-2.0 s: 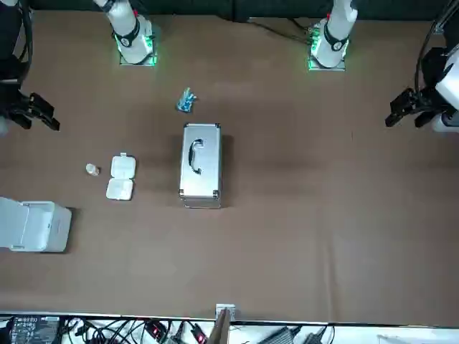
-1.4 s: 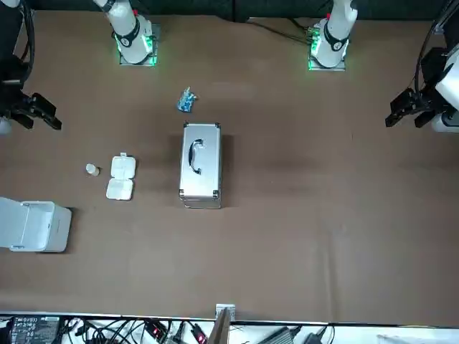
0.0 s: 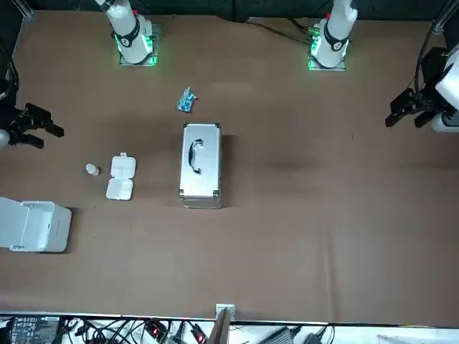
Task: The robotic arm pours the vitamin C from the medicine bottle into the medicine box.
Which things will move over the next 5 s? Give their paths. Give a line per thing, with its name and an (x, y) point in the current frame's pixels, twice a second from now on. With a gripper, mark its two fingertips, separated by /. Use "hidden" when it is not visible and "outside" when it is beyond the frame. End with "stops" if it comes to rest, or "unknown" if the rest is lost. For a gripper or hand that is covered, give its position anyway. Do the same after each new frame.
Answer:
left gripper: (63, 135)/(43, 146) (66, 140)/(49, 160) (68, 139)/(52, 160) (69, 137)/(55, 160) (75, 141)/(63, 164) (83, 144)/(72, 165) (89, 149)/(78, 170) (92, 153)/(81, 174) (96, 156)/(85, 177) (96, 159)/(85, 180) (98, 160)/(87, 182)

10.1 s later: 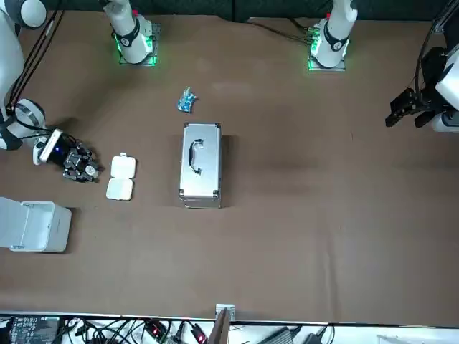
small white medicine bottle: (92, 171) (88, 173) (86, 175) (85, 176) (82, 177) (83, 178) (84, 181) (87, 183) (92, 184) (97, 185) hidden
left gripper: (98, 167)/(93, 179) (95, 169)/(89, 182) (93, 171)/(87, 184) (93, 172)/(87, 185) (90, 173)/(84, 186) (91, 175)/(86, 189) (93, 177)/(87, 192) (96, 178)/(90, 192) (99, 180)/(93, 193) (102, 182)/(96, 195) (105, 181)/(99, 194)

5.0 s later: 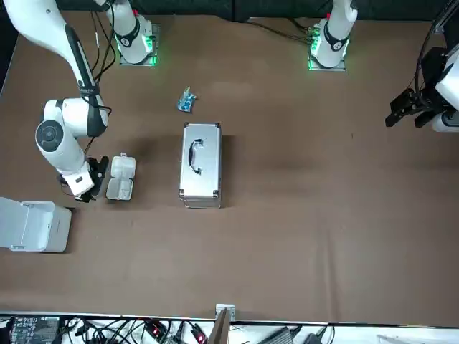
left gripper: (105, 181)/(99, 194) (110, 181)/(104, 194) (113, 181)/(107, 194) (115, 181)/(109, 193) (116, 180)/(110, 193) (118, 179)/(112, 192) (119, 179)/(112, 192) (119, 179)/(112, 191) (117, 179)/(111, 192) (113, 178)/(106, 191) (104, 176)/(98, 190)

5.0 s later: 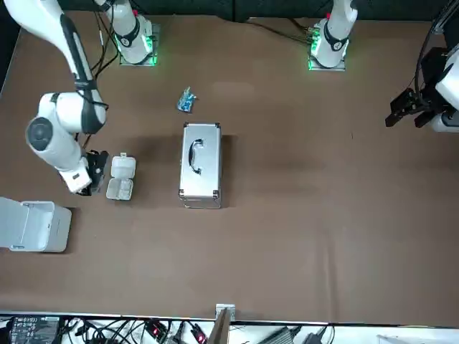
small white medicine bottle: (98, 180) (93, 179) (88, 178) (85, 174) (82, 167) (88, 165) (91, 164) (92, 166) (93, 170) stops
left gripper: (104, 176)/(98, 190) (101, 175)/(95, 189) (97, 174)/(91, 189) (95, 171)/(88, 185) (91, 163)/(84, 178) (96, 161)/(89, 174) (99, 160)/(91, 173) (99, 162)/(92, 175) (100, 166)/(93, 178) (98, 166)/(90, 180) (94, 164)/(82, 180)

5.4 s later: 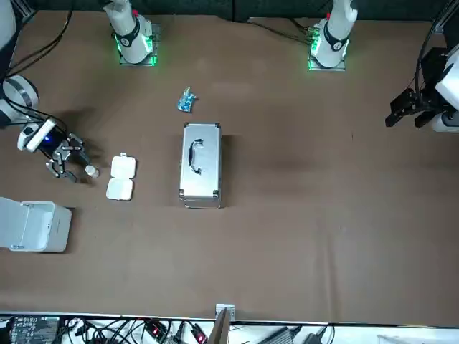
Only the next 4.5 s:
left gripper: (90, 162)/(76, 181) (89, 161)/(75, 178) (87, 159)/(73, 176) (85, 158)/(72, 174) (86, 155)/(67, 165) (82, 149)/(59, 155) (78, 141)/(54, 142) (74, 136)/(49, 135) (66, 132)/(40, 130) (63, 131)/(35, 130)

